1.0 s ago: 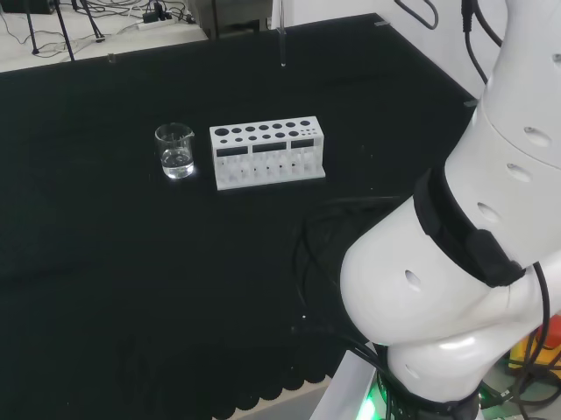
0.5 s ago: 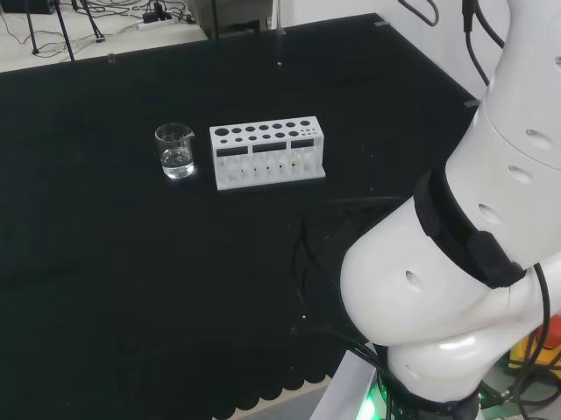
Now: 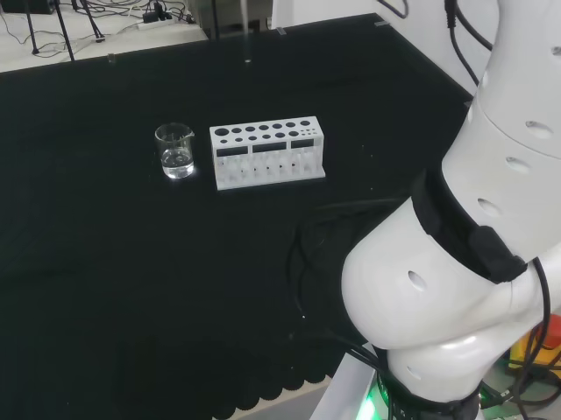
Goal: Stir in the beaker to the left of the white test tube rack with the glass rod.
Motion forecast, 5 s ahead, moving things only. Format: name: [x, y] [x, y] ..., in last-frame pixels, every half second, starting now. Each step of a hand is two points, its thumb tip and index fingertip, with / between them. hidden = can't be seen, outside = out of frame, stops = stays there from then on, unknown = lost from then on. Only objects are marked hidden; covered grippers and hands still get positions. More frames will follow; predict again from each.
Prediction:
glass stirring rod: [244, 8] [195, 19] [186, 23] [192, 28] [168, 47] [163, 65] [162, 84] [162, 105] [159, 108] [163, 106] [181, 103]
five-fingered robot hand: outside outside outside outside [156, 3]/[159, 10] [155, 15]/[157, 25] [153, 35]/[157, 46] [153, 58]/[157, 69] [145, 64]/[150, 74] [153, 59]/[158, 70] [175, 55]/[180, 66]

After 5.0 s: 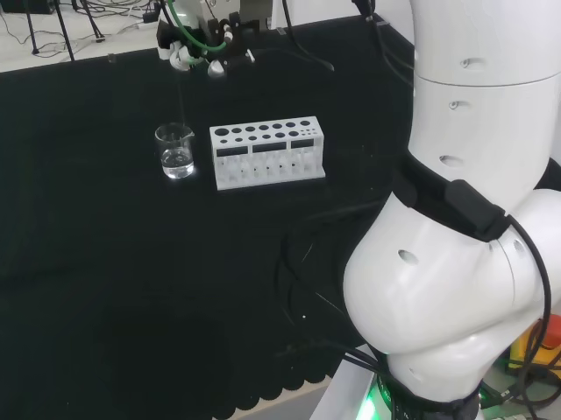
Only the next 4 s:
glass stirring rod: [181, 103] [168, 110] [162, 106] [174, 104] [171, 105] [170, 105] [170, 96] [165, 103] [168, 104]
five-fingered robot hand: [175, 55]/[180, 66] [158, 66]/[162, 76] [150, 60]/[156, 71] [164, 58]/[169, 69] [162, 59]/[167, 69] [162, 58]/[166, 69] [162, 47]/[166, 58] [155, 56]/[159, 67] [158, 56]/[163, 67]

